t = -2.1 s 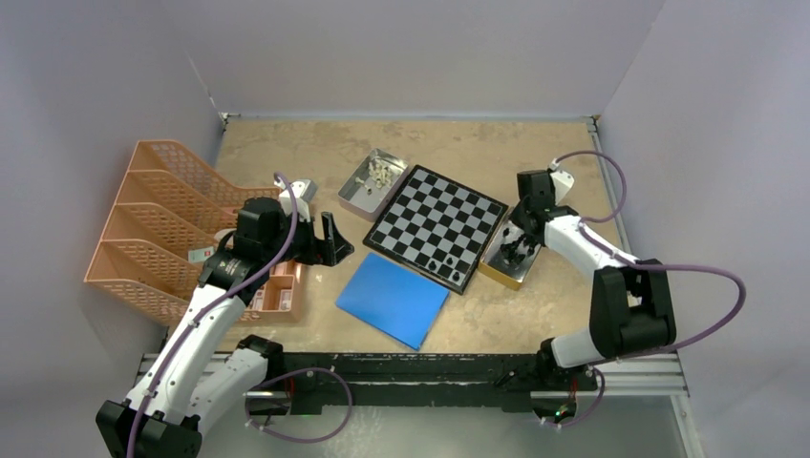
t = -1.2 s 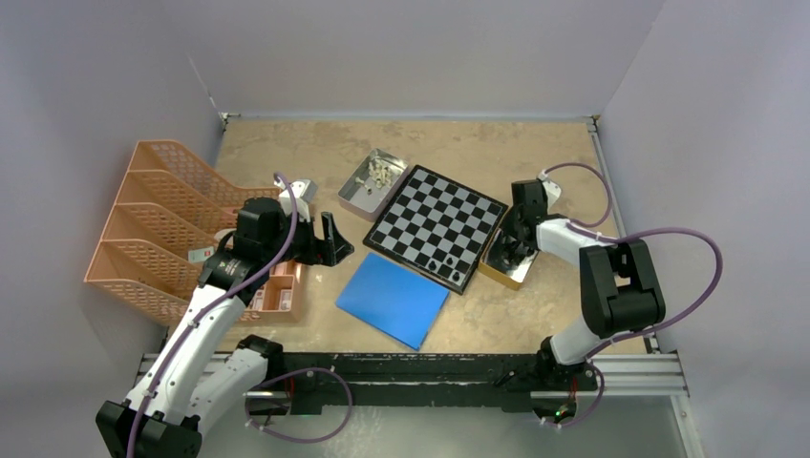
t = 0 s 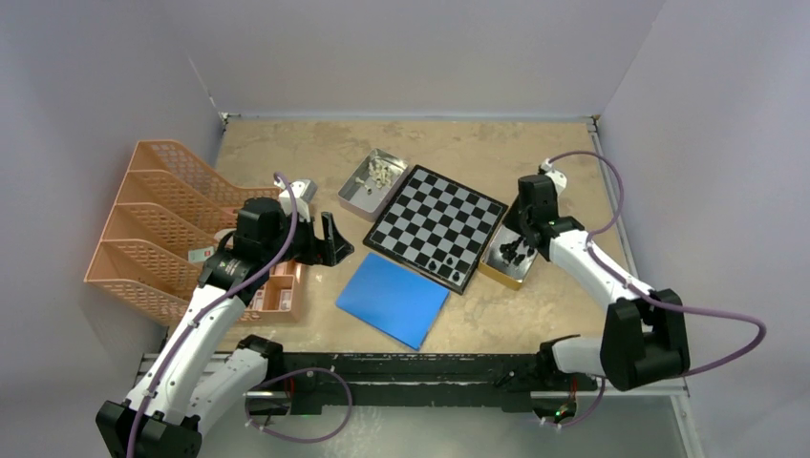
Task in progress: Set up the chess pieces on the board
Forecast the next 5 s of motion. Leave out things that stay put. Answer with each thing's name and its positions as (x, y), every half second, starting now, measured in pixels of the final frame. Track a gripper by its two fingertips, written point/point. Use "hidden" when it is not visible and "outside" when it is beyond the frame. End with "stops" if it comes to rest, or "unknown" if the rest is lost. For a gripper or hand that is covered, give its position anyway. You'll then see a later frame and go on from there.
robot's right gripper: (508, 217)/(509, 218) (467, 231)/(469, 232) (459, 257)/(460, 258) (461, 260)/(463, 260) (461, 262)/(464, 263) (461, 261)/(466, 262) (463, 247)/(469, 249) (494, 220)/(501, 222) (530, 208)/(537, 212) (527, 222)/(534, 227) (526, 224)/(530, 227)

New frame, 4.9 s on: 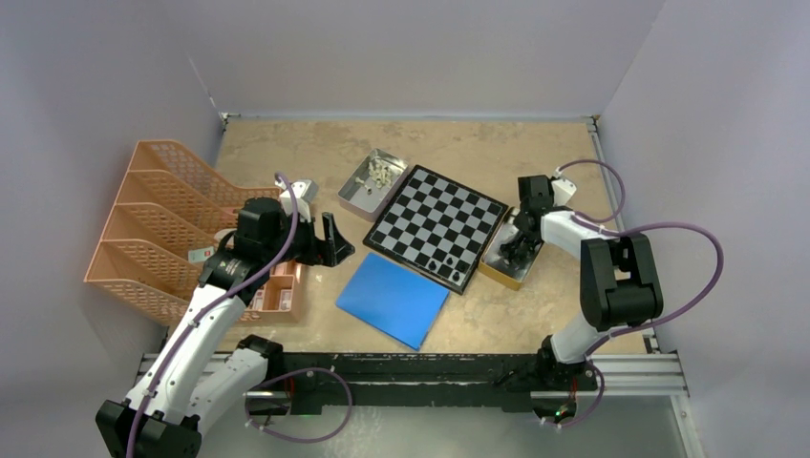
robot's right gripper: (525, 224)/(531, 227) (526, 225)/(528, 226) (528, 215)/(529, 216) (495, 197)/(497, 197) (417, 213)/(418, 213) (390, 221)/(393, 220) (385, 222)/(388, 222) (382, 223)/(387, 222) (381, 226)/(391, 224) (392, 203)/(402, 202) (466, 208)/(475, 211)

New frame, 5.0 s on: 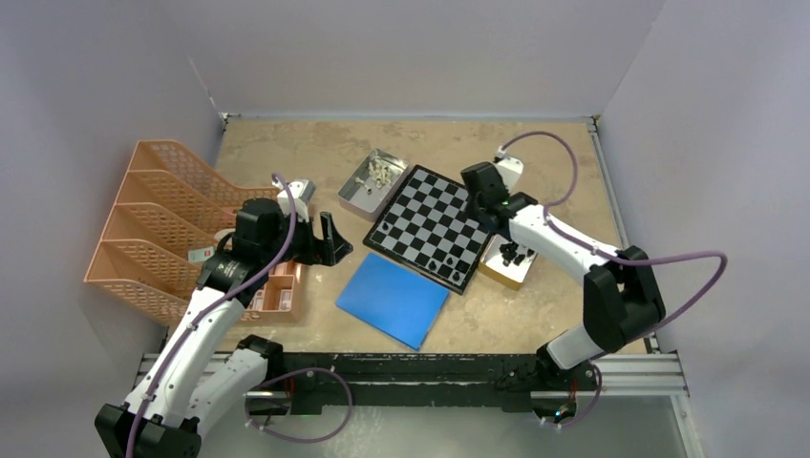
robot's right gripper: (472, 207)/(481, 211) (511, 216)/(519, 221) (523, 224)/(530, 231) (524, 228)/(531, 234) (527, 231)/(533, 237) (526, 233)/(532, 239) (528, 235)/(530, 237) (529, 220)/(531, 221) (458, 203)/(460, 204) (402, 233)/(404, 233) (394, 232)/(395, 232)

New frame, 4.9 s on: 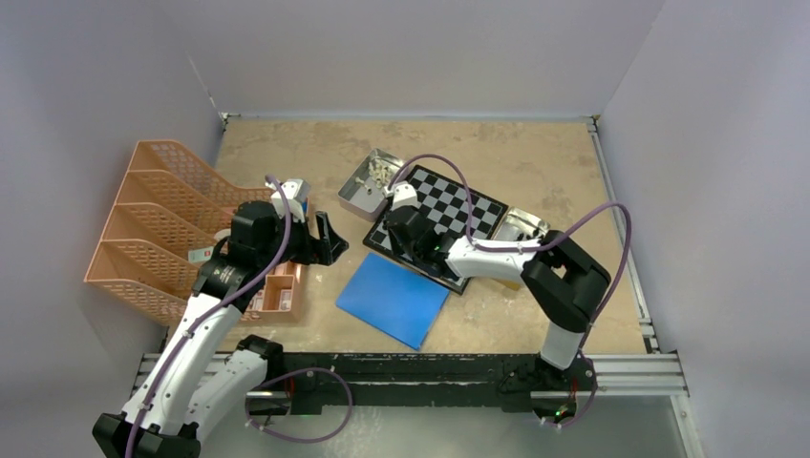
robot's right gripper: (393, 233)/(394, 232) (394, 236)/(396, 235) (391, 232)/(393, 231) (394, 231)/(398, 230) (395, 230)/(399, 229) (395, 229)/(398, 228) (392, 228)/(395, 227) (392, 227)/(398, 226) (393, 224)/(402, 222) (394, 208)/(407, 206) (484, 194)/(491, 197)

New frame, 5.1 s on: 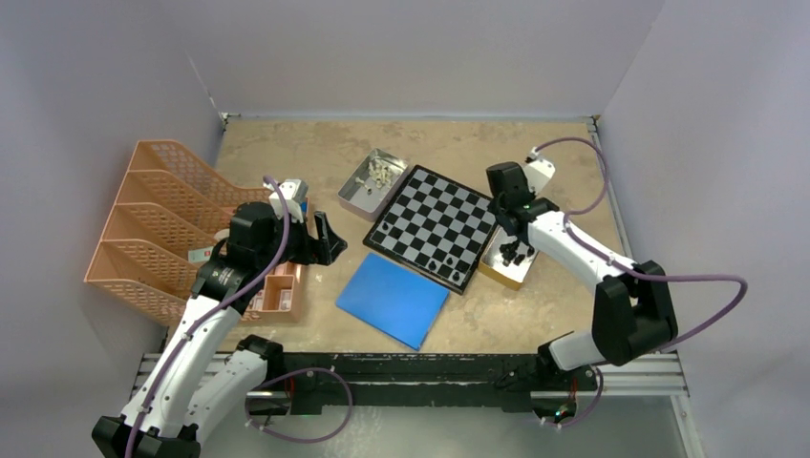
robot's right gripper: (500, 201)/(507, 205) (529, 216)/(536, 222) (531, 221)/(539, 227) (536, 221)/(544, 227) (534, 220)/(542, 225) (532, 223)/(540, 227) (531, 223)/(539, 227) (532, 223)/(540, 227) (537, 220)/(541, 223) (535, 220)/(539, 222) (525, 219)/(527, 220)

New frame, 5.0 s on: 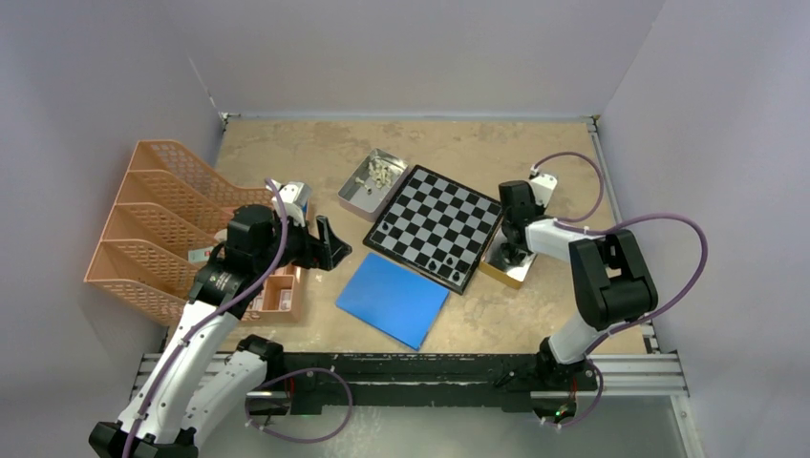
robot's right gripper: (526, 219)/(527, 220) (521, 217)/(522, 218) (503, 187)/(504, 188) (420, 219)/(421, 219) (408, 236)/(409, 236) (406, 232)/(407, 232) (406, 232)/(408, 232) (403, 232)/(409, 231) (405, 220)/(415, 219) (468, 195)/(476, 198) (522, 219)/(528, 224)

